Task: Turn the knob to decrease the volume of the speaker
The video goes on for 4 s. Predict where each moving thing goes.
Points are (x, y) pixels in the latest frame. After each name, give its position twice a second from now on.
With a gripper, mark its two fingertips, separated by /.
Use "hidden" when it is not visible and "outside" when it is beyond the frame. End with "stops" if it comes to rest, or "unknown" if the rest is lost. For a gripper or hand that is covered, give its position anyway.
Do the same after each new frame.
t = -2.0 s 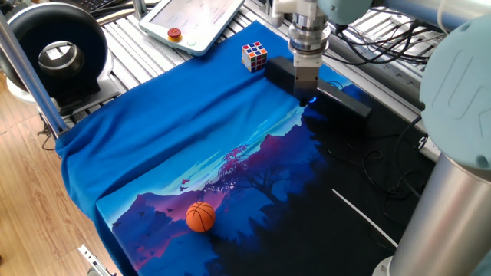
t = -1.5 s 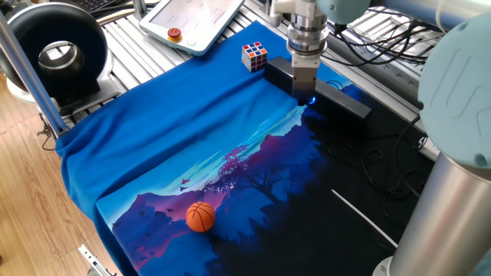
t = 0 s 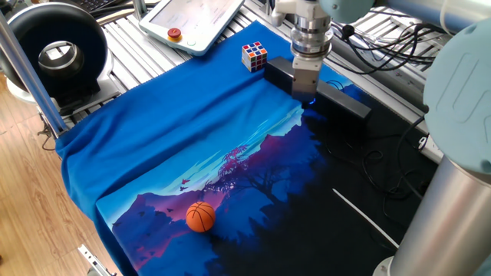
gripper: (304, 108)/(307, 97) (303, 109)/(308, 98) (302, 109)/(308, 98) (300, 108)/(305, 97) (295, 108)/(301, 97) (292, 102)/(299, 91) (296, 96)/(297, 94) (281, 100)/(283, 99) (269, 99)/(271, 98)

